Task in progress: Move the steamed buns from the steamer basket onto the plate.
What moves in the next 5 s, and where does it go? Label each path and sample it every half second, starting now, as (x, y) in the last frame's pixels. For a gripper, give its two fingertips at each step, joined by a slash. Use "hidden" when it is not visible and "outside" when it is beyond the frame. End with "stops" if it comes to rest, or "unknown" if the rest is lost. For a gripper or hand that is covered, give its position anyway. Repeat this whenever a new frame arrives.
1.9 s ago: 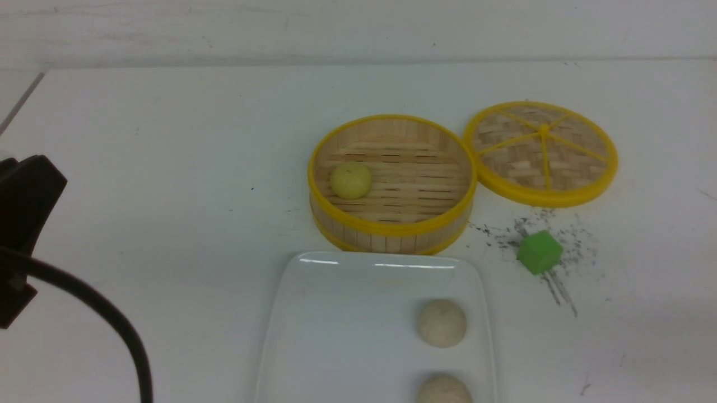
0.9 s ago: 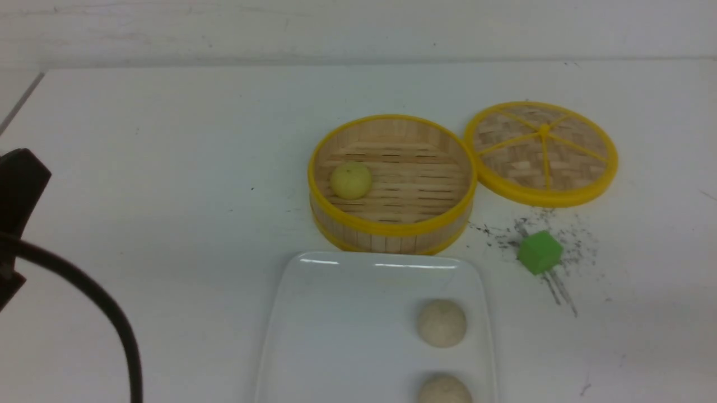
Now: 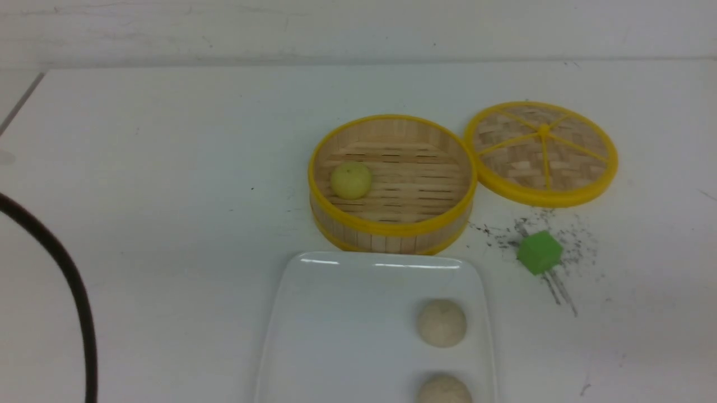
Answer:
robot's left gripper: outside outside outside/(9, 149) (136, 65)/(172, 51) (240, 69)/(260, 57) (276, 94)/(296, 94) (387, 178)/(401, 171) (364, 159)/(380, 159) outside/(308, 7) outside (108, 22)/(152, 10)

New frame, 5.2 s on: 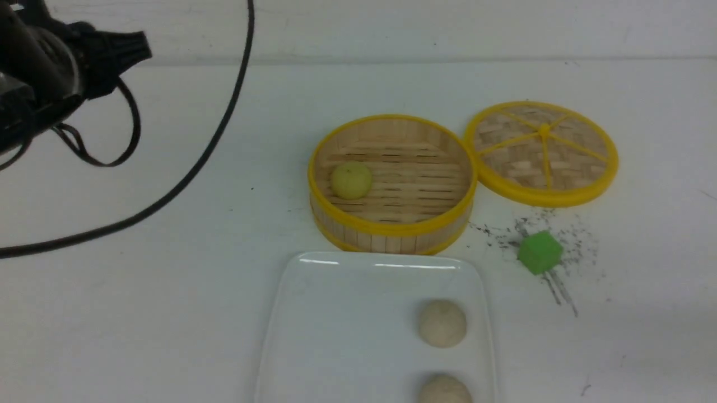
yellow steamed bun: (352, 180) (352, 180) (352, 180) (352, 180) (352, 180) (352, 180) (352, 180) (352, 180) hidden hidden (350, 165)
robot's left gripper: (40, 70)/(82, 61) (65, 151)/(94, 153) (199, 125)/(214, 143) (243, 161)/(268, 174) (305, 183)/(328, 195) (309, 191)/(341, 210) (319, 155)/(350, 172) (336, 130)/(364, 144) (346, 165)/(372, 180) (345, 176)/(360, 187) (351, 159)/(352, 160)

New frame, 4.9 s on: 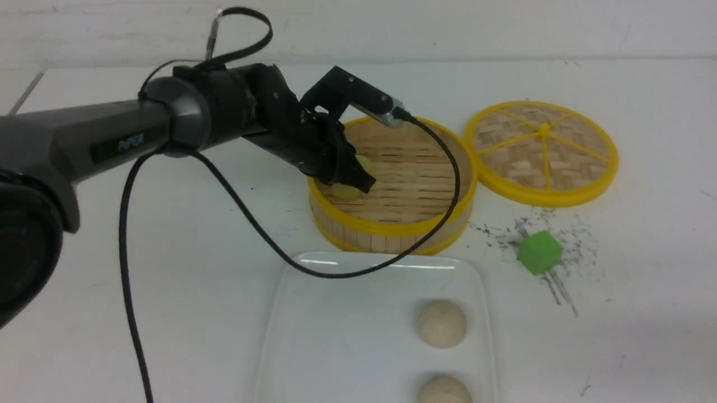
yellow steamed bun: (352, 178) (308, 115) (306, 221) (308, 309) (318, 357) (322, 368) (330, 385) (340, 390) stops
robot's left gripper: (352, 171)/(353, 172) (305, 109)/(307, 110) (300, 212)/(302, 212) (280, 347)/(282, 347) (317, 343)/(319, 344) (319, 363)/(322, 363) (307, 361)/(335, 367) (310, 238)/(340, 249) (194, 48)/(235, 66) outside outside
robot's right gripper: outside outside outside stops

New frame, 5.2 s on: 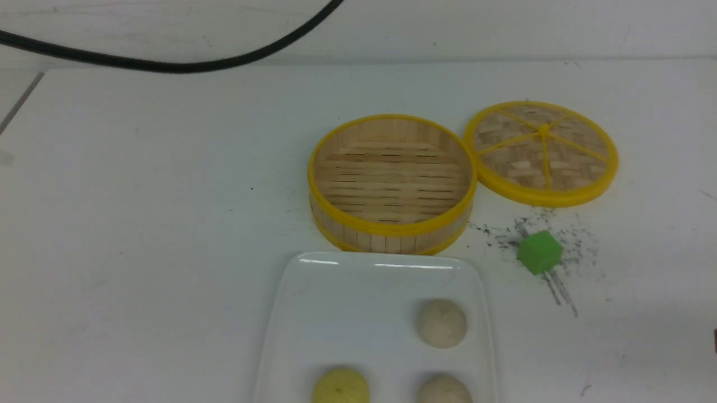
robot's left gripper: outside outside outside outside (86, 19)/(121, 24) (191, 185)/(215, 191) (97, 170)/(128, 174) (128, 284)/(155, 289) (113, 314)/(140, 319) (98, 322)/(120, 325) (185, 249)/(194, 251)
robot's right gripper: (716, 342)/outside (715, 341)/outside (715, 340)/outside (715, 340)/outside (715, 340)/outside (715, 340)/outside (715, 340)/outside (714, 339)/outside (714, 339)/outside (713, 336)/outside (671, 263)/(696, 250)

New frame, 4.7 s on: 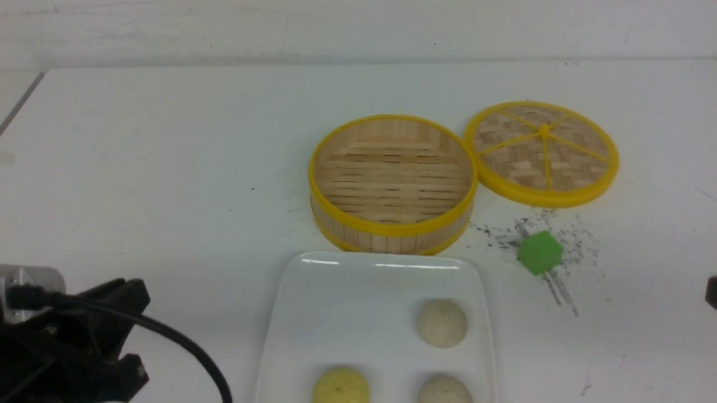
robot's left gripper: (124, 293)/(140, 294) (201, 248)/(208, 250) (201, 247)/(208, 249) (158, 259)/(165, 261) (151, 262)/(159, 265) (151, 262)/(159, 265) (151, 262)/(159, 264) (151, 258)/(161, 261) (149, 264)/(160, 268) (127, 301)/(139, 305) (0, 332)/(17, 330)
robot's right gripper: (706, 293)/outside (659, 267)/(683, 254) (682, 250)/(708, 234) outside outside outside outside stops

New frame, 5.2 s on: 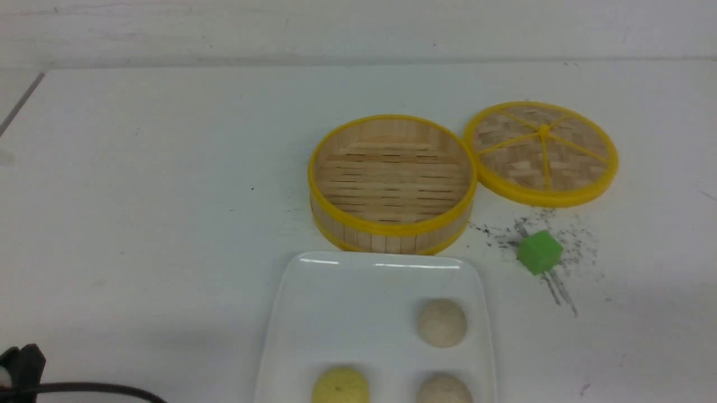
robot's left gripper: (11, 357)/(27, 355) outside/(1, 388) outside outside outside outside outside outside outside outside outside

